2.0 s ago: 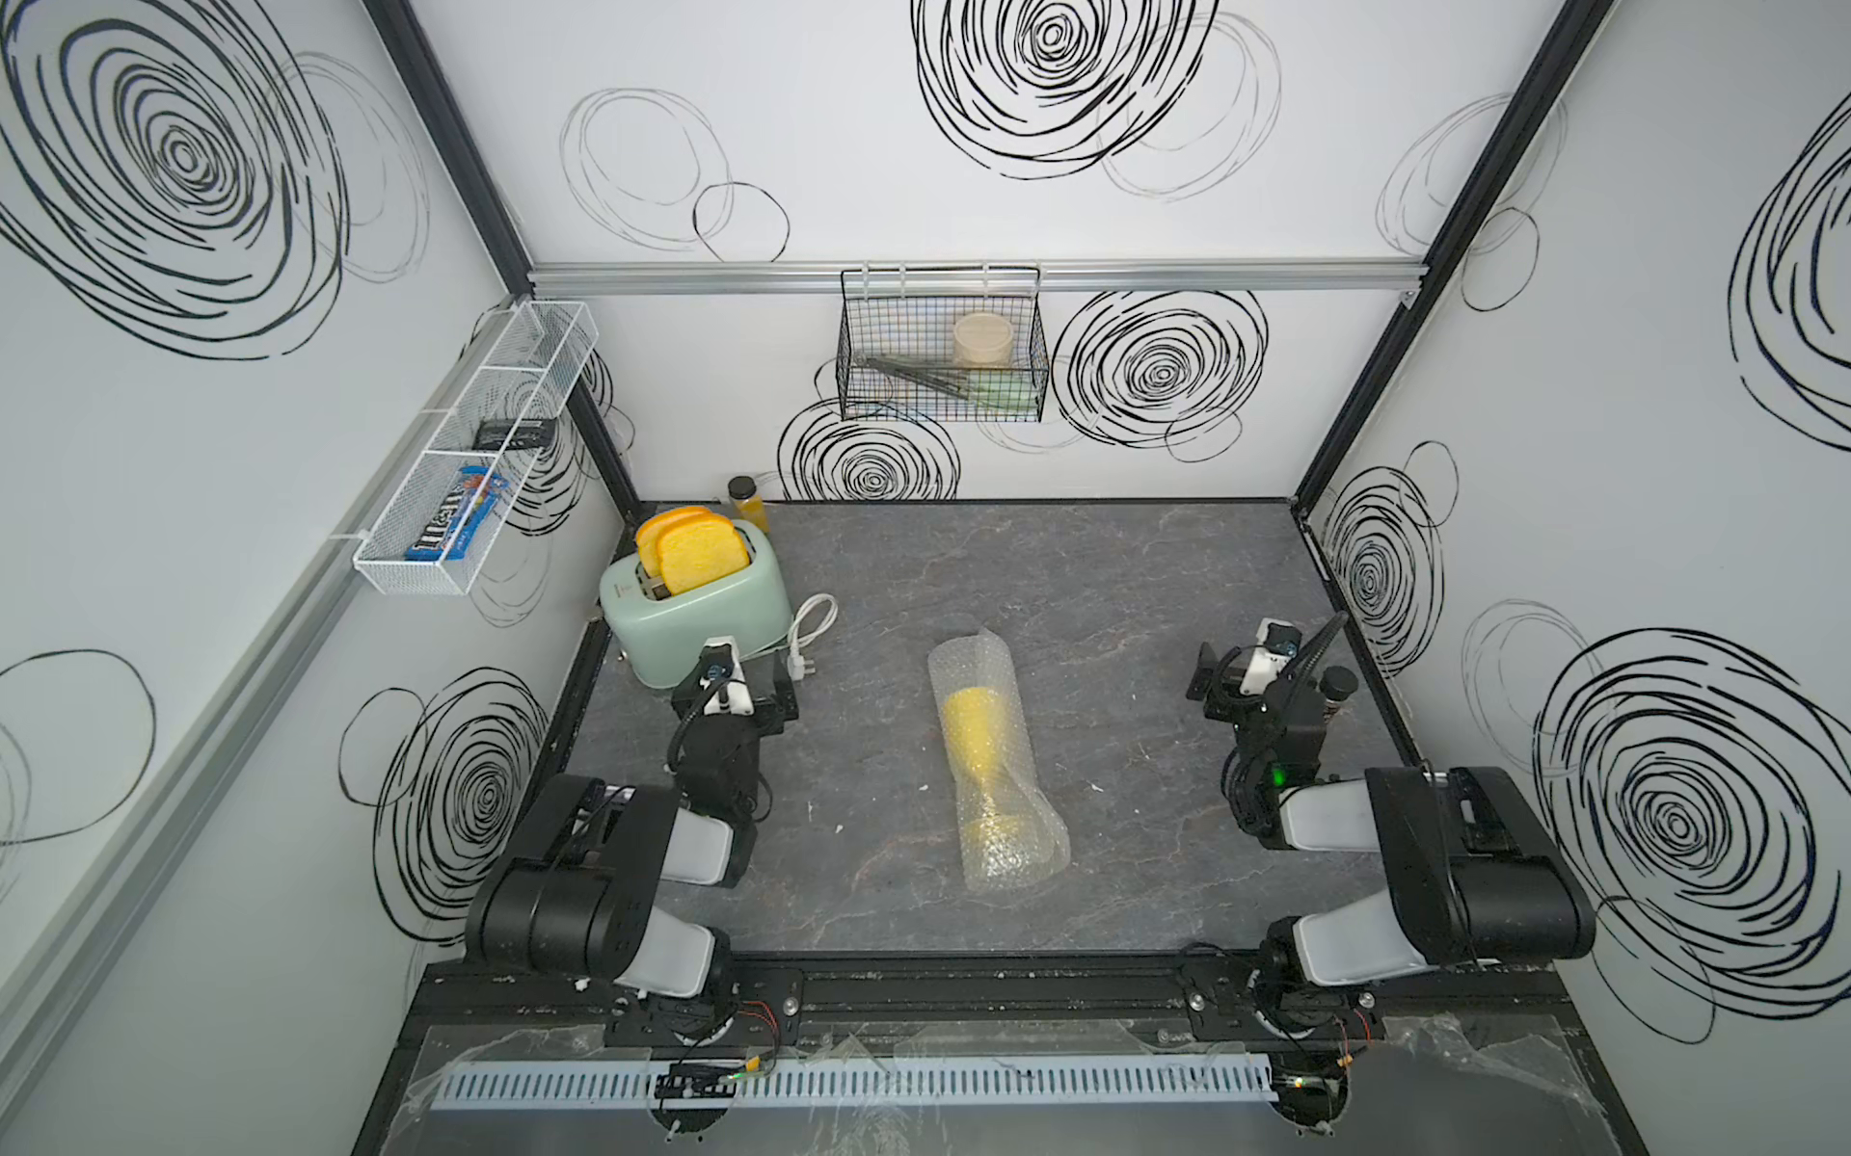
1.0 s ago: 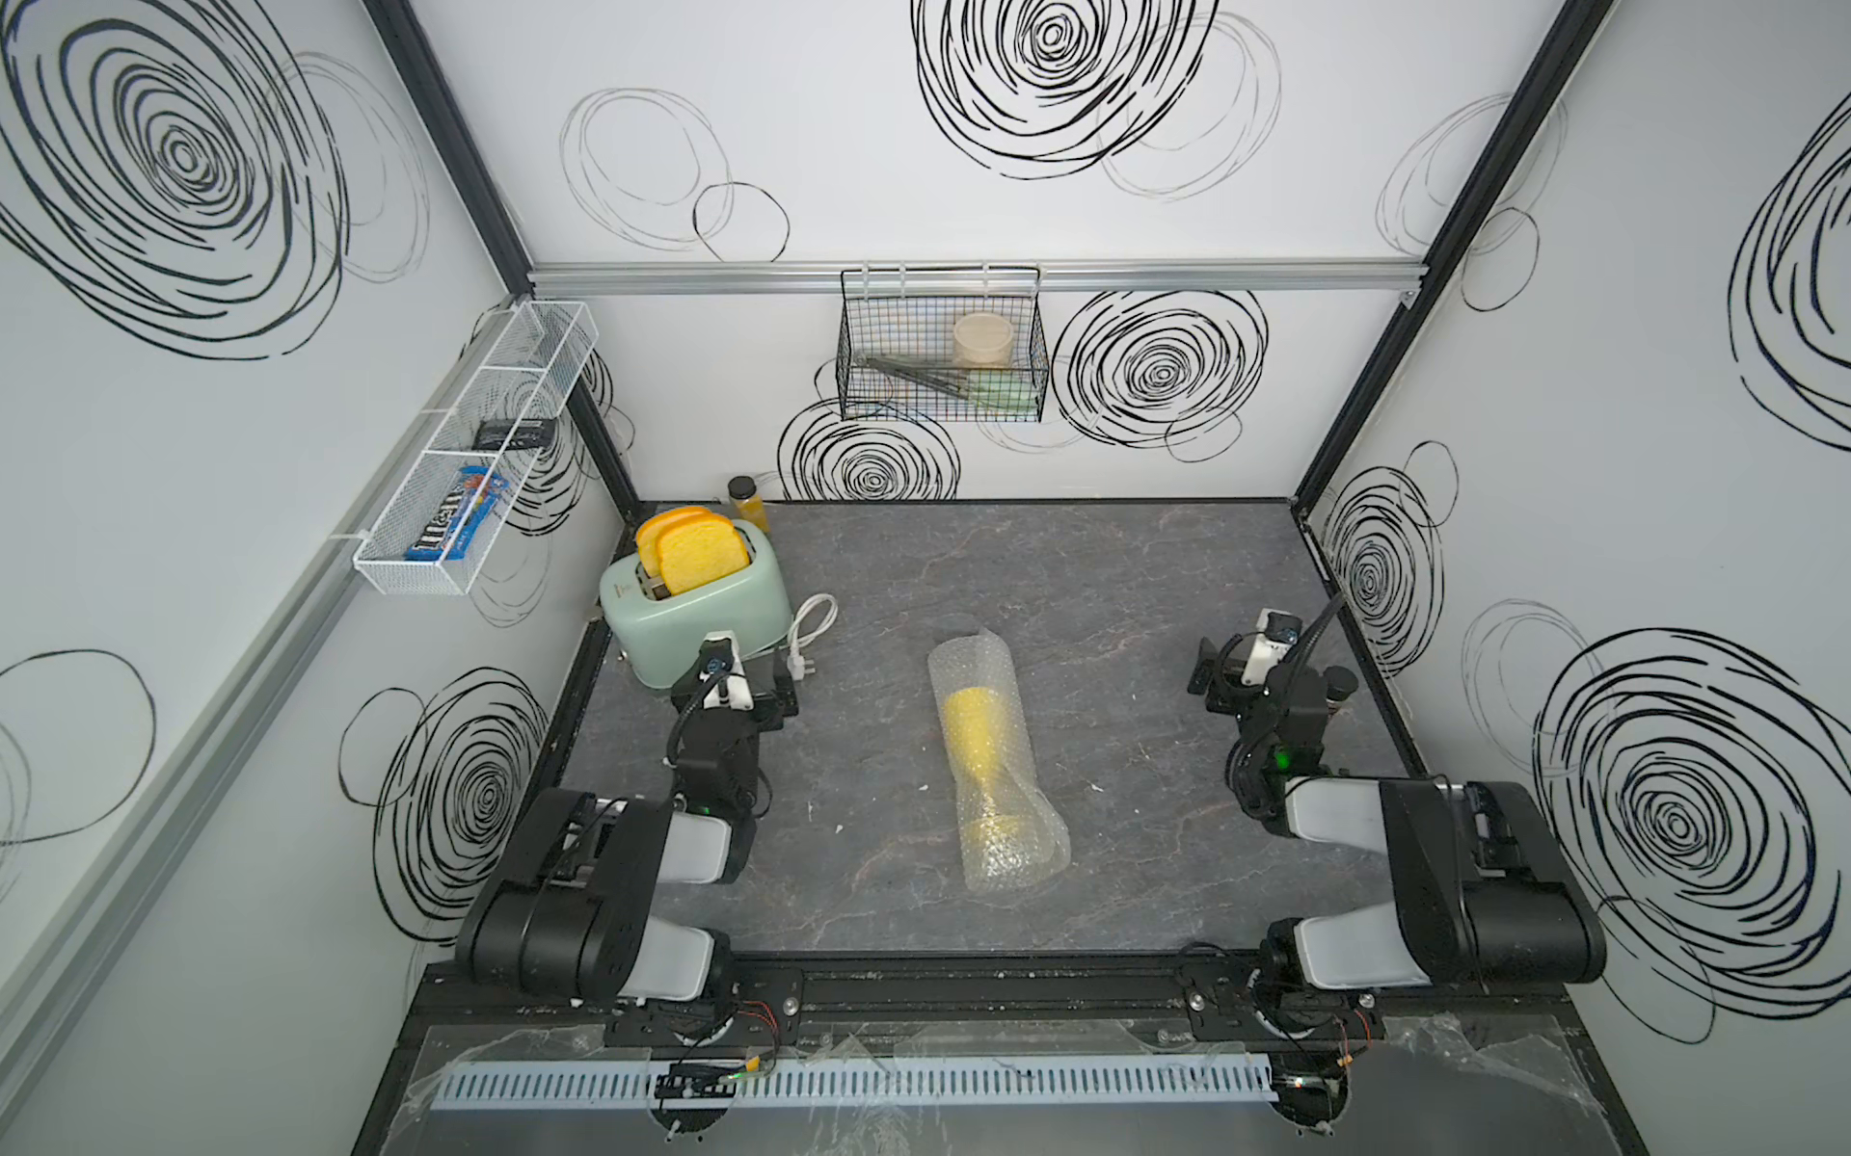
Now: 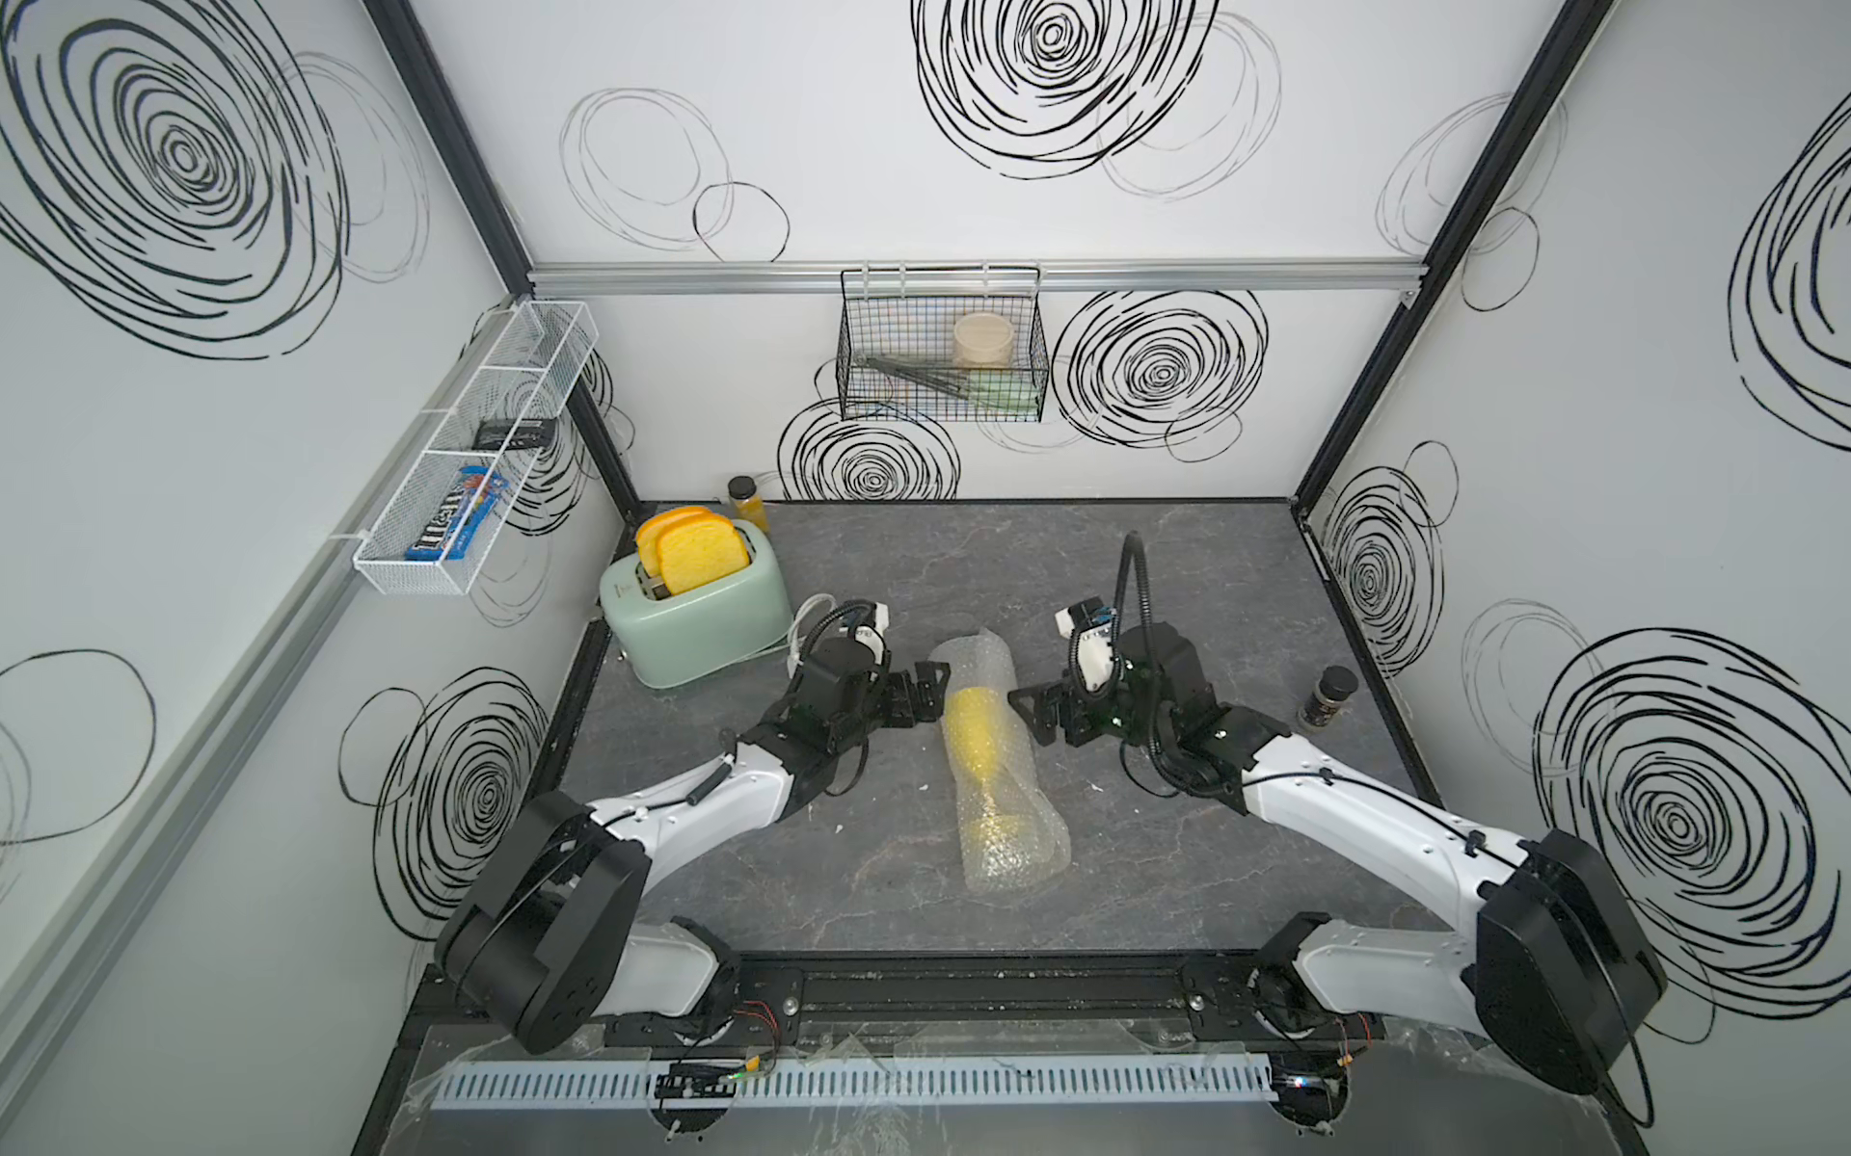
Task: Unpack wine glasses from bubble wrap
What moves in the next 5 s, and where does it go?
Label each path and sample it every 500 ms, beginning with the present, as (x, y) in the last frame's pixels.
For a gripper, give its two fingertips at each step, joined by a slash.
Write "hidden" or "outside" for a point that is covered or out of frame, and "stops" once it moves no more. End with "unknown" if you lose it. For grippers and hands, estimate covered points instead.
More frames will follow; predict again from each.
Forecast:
left gripper: (949, 668)/(943, 708) (950, 705)/(943, 742) (957, 734)/(946, 769) (973, 742)/(960, 777) (988, 748)/(974, 782) stops
right gripper: (1009, 694)/(1035, 737) (987, 722)/(1011, 763) (972, 746)/(995, 783) (993, 750)/(1013, 783) (1010, 754)/(1027, 783) (1014, 754)/(1029, 783) (1026, 744)/(1038, 774) (1031, 740)/(1044, 772) (1013, 736)/(1028, 766) (986, 724)/(1002, 751) (978, 720)/(994, 747)

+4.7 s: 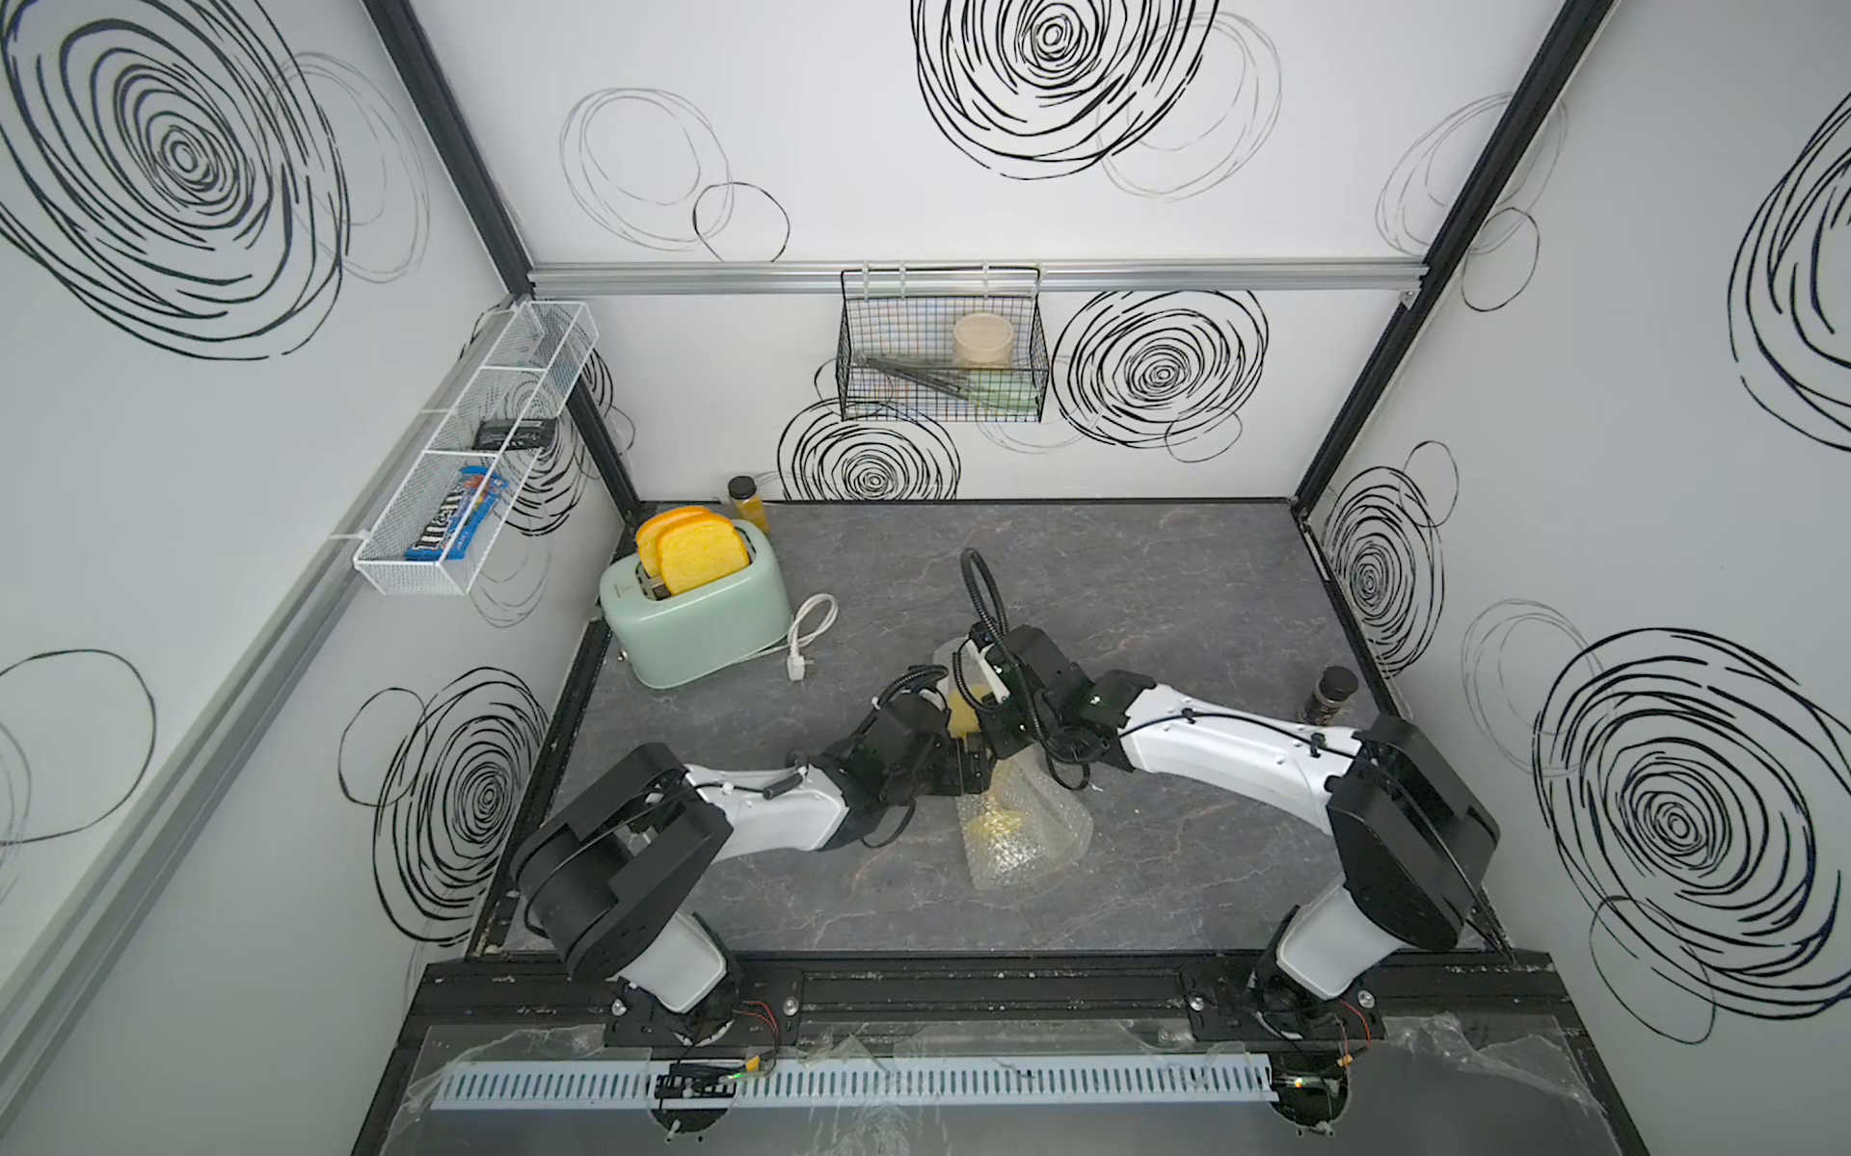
clear bubble wrap sheet: (1009, 766) (1009, 766) (1009, 765) (1009, 763) (1009, 763) (1009, 766) (989, 757) (975, 757) stops
right gripper: (975, 720)/(992, 746) (979, 720)/(995, 747) (985, 719)/(999, 748) (992, 717)/(1004, 746) (992, 717)/(1004, 746) (992, 708)/(1009, 740) (1015, 702)/(1032, 734) (1035, 705)/(1054, 740) (996, 702)/(1024, 739) (975, 714)/(997, 748) (964, 716)/(983, 745)

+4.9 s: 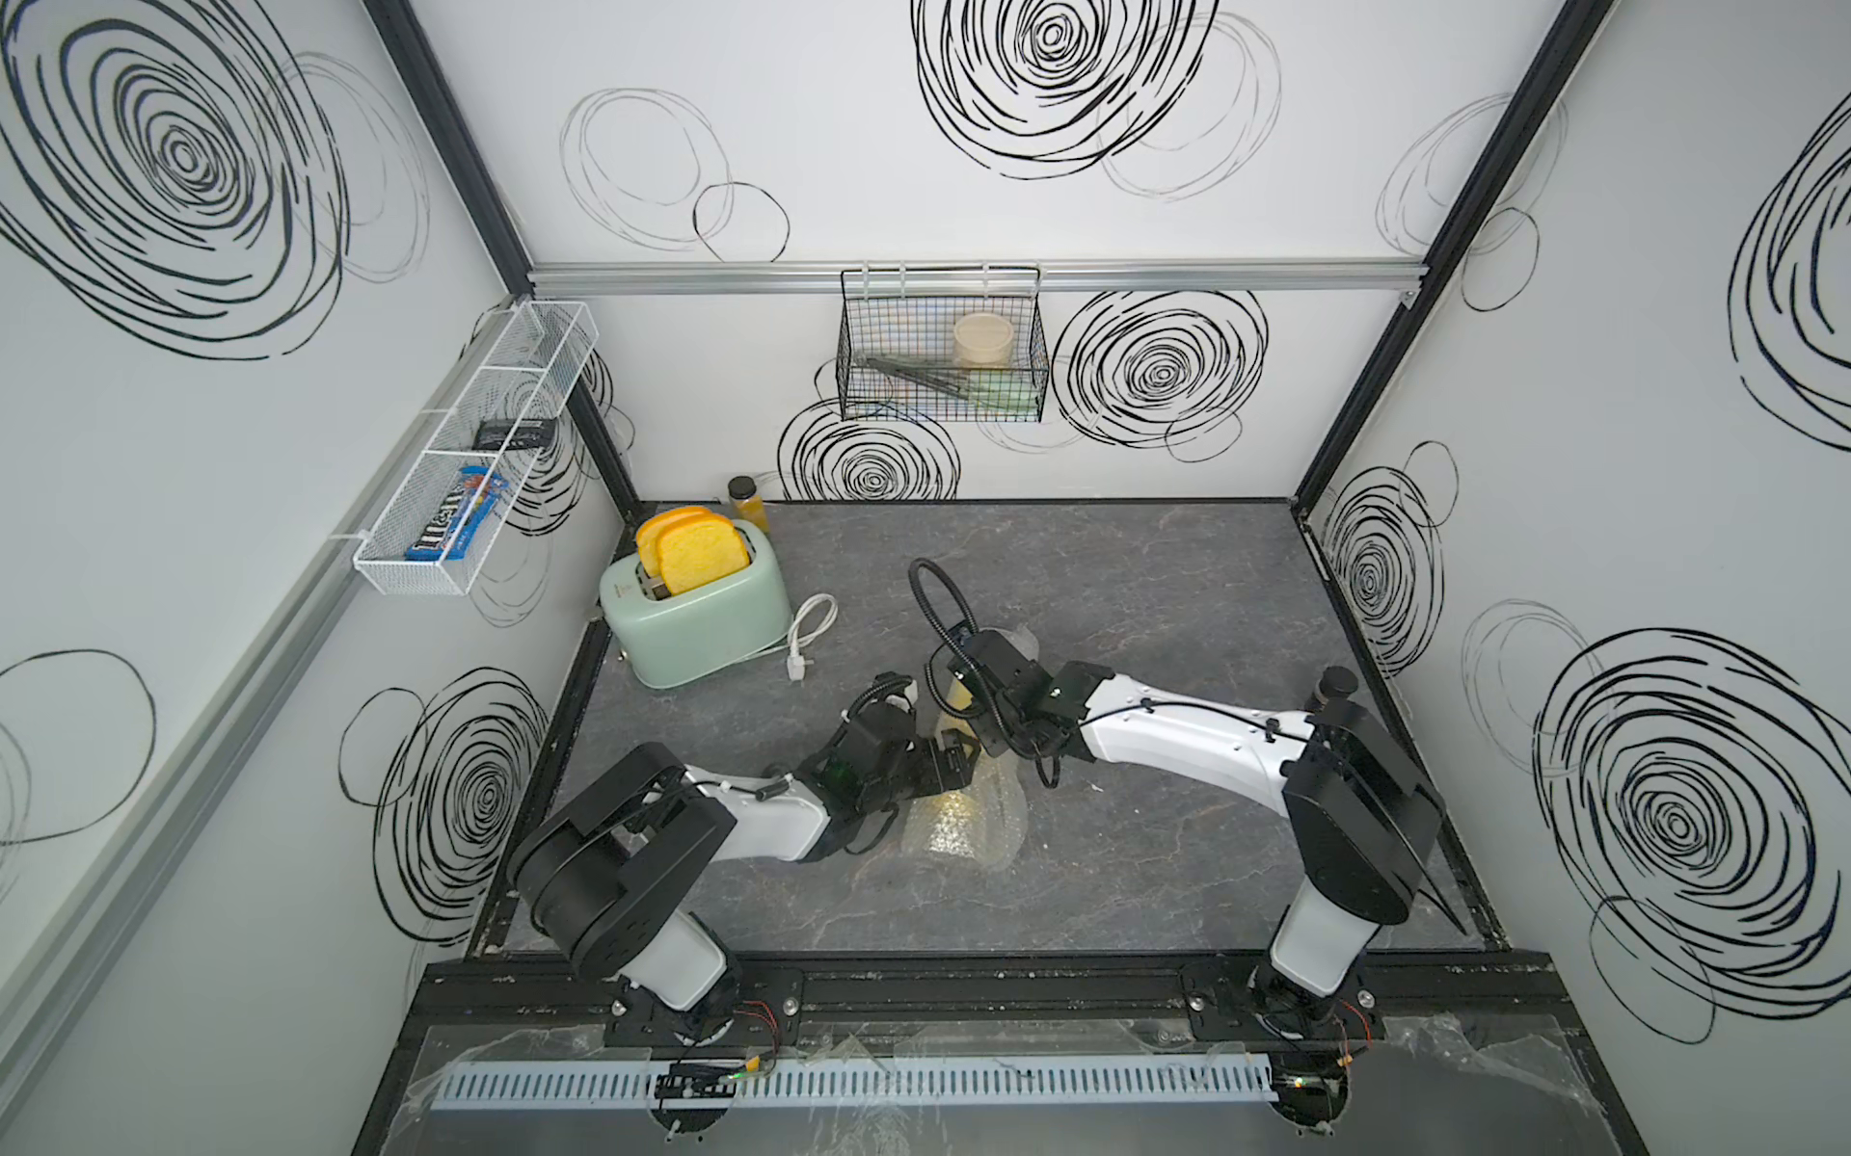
yellow wine glass: (969, 757) (969, 757) (969, 752) (954, 737) (948, 734) (948, 733) (950, 731) (947, 733) (948, 750) (953, 776) (947, 789)
clear bubble wrap sheet: (972, 751) (975, 751) (987, 749) (987, 746) (984, 749) (982, 749) (966, 750) (949, 754) (948, 769) (952, 792) (940, 806)
left gripper: (980, 743)/(969, 775) (980, 743)/(969, 775) (978, 740)/(966, 772) (953, 722)/(944, 754) (937, 701)/(926, 741) (908, 689)/(897, 735) (904, 688)/(889, 738) (947, 728)/(928, 776) (950, 767)/(934, 806) (929, 758)/(917, 796) (919, 757)/(908, 797)
right gripper: (963, 714)/(983, 746) (966, 722)/(980, 743) (1007, 701)/(1019, 721) (1045, 699)/(1056, 717) (1036, 723)/(1056, 746) (994, 743)/(1023, 768) (962, 715)/(992, 740) (966, 681)/(996, 701) (957, 694)/(989, 705) (972, 728)/(998, 734) (973, 748)/(998, 751)

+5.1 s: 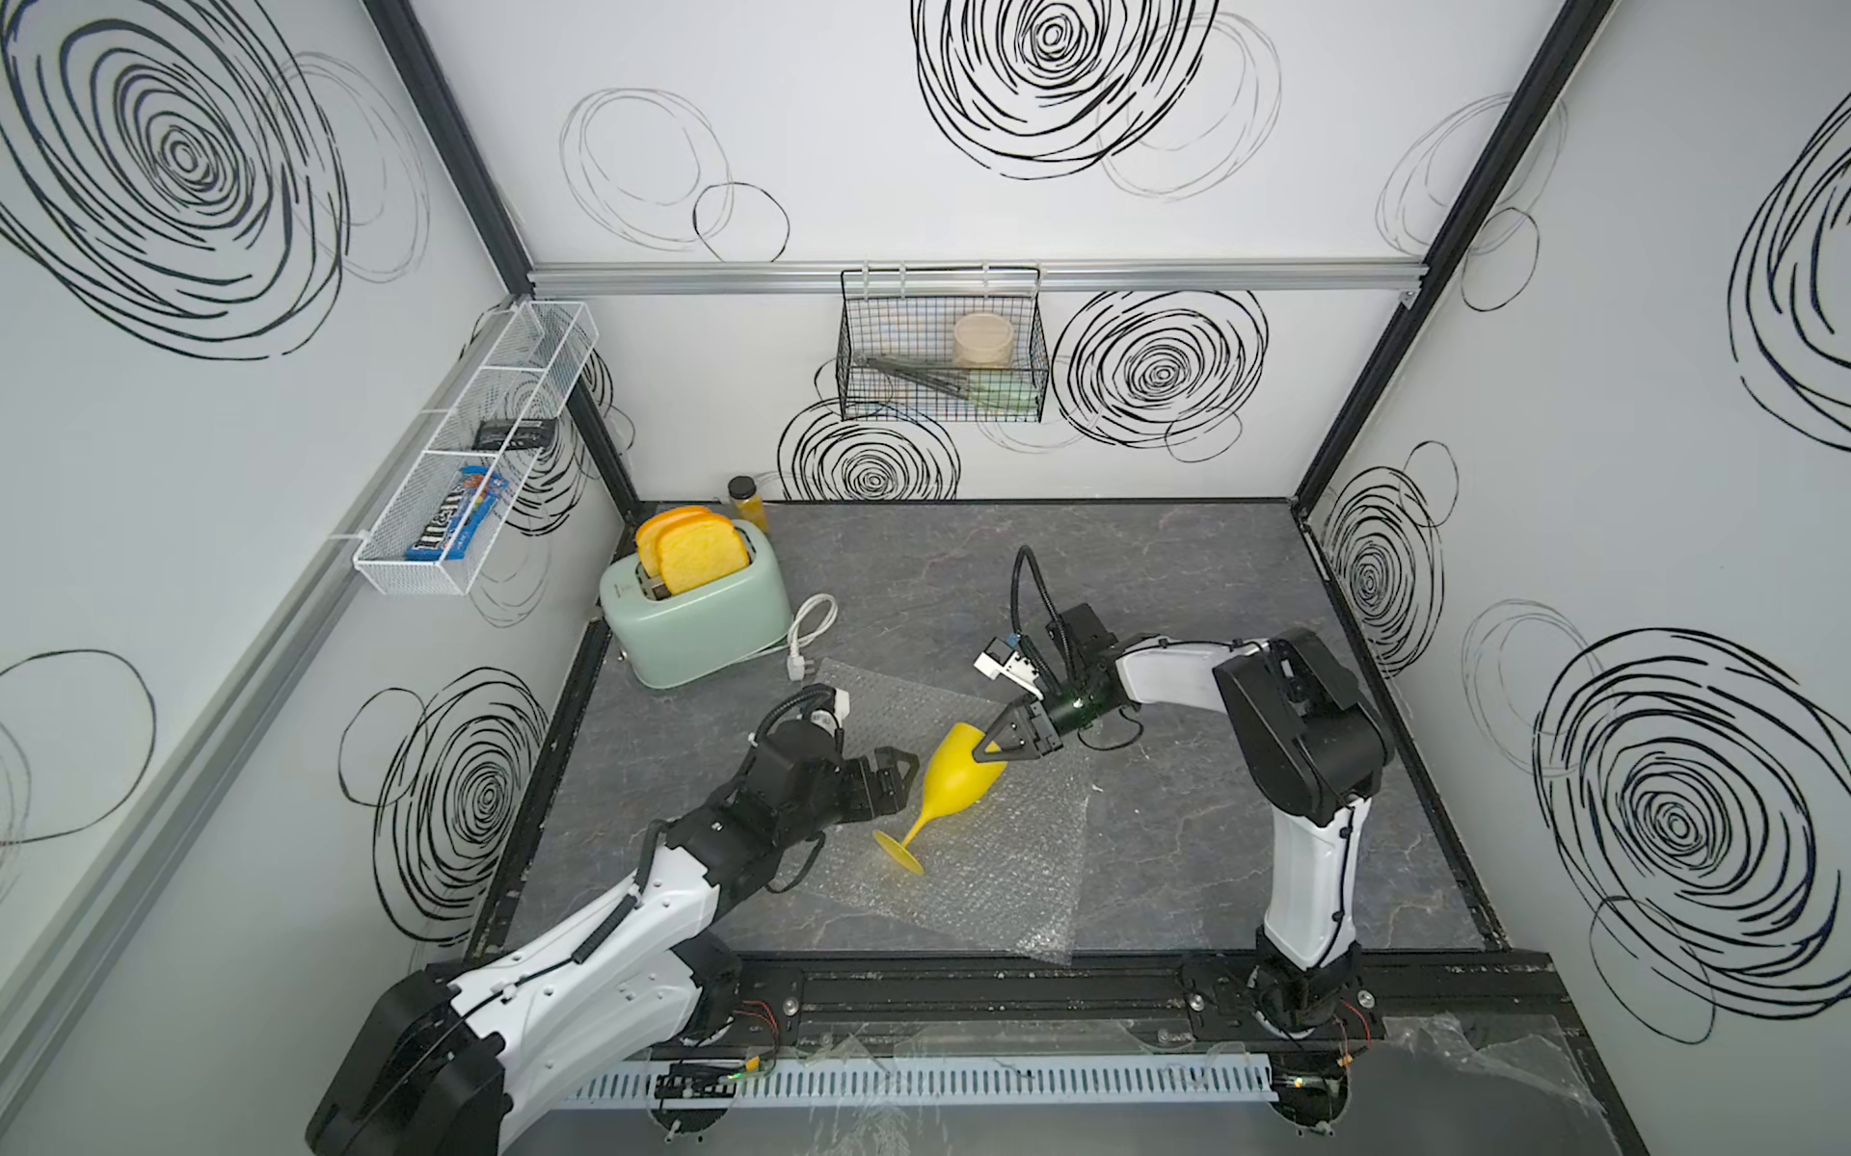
yellow wine glass: (946, 792) (946, 777) (992, 668) (1110, 583) (1147, 599) stops
clear bubble wrap sheet: (937, 809) (940, 792) (952, 749) stops
left gripper: (917, 757)/(905, 798) (902, 757)/(891, 798) (891, 749)/(879, 792) (891, 751)/(879, 792) (891, 751)/(879, 792) (891, 751)/(879, 792) (891, 737)/(879, 780) (856, 685)/(859, 737) (723, 676)/(801, 679) (703, 670)/(787, 668) (697, 668)/(784, 662)
right gripper: (972, 751)/(998, 754) (972, 746)/(995, 746) (1015, 653)/(1035, 656) (1104, 576)/(1127, 579) (1131, 585)/(1158, 585) (1131, 592)/(1174, 590) (1148, 555)/(1189, 555) (1163, 642)/(1174, 696) (1203, 717)/(1249, 740) (1226, 673)/(1299, 691) (1205, 657)/(1285, 674)

